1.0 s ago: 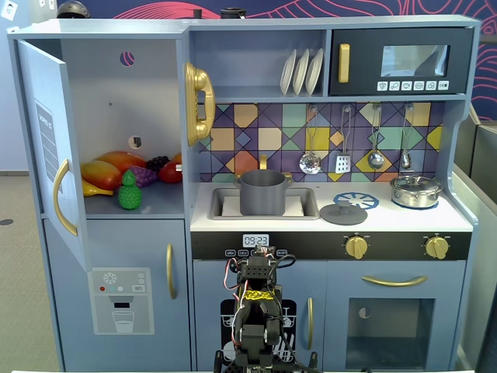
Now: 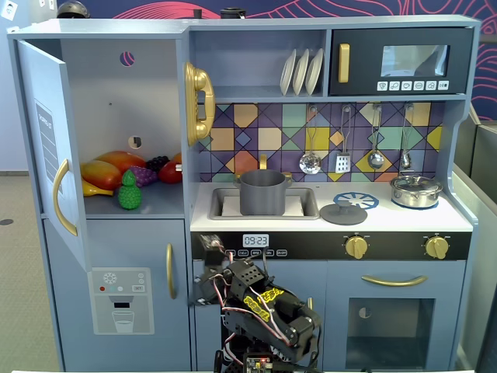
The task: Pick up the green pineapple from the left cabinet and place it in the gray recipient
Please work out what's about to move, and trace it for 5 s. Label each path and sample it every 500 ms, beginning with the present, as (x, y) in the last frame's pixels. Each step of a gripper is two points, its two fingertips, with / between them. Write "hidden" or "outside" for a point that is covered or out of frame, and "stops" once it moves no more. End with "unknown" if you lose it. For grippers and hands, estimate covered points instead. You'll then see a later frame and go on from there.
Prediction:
black robot gripper: (188, 301)/(192, 299) (151, 262)/(155, 260) (130, 211)/(134, 210) (119, 207)/(139, 201) (114, 201)/(141, 194) (117, 198)/(139, 193) (138, 194)/(161, 189) (187, 177)/(209, 175) (236, 160)/(257, 161) (238, 154)/(268, 158) (245, 204)/(266, 207)

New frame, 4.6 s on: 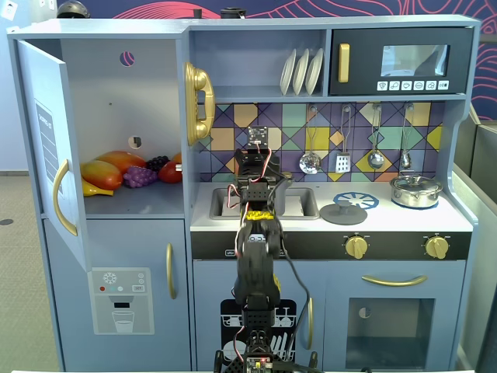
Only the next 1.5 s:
black robot gripper: (236, 153)/(269, 158) (247, 217)/(265, 219) (258, 281)/(262, 281) (255, 284)/(259, 284)

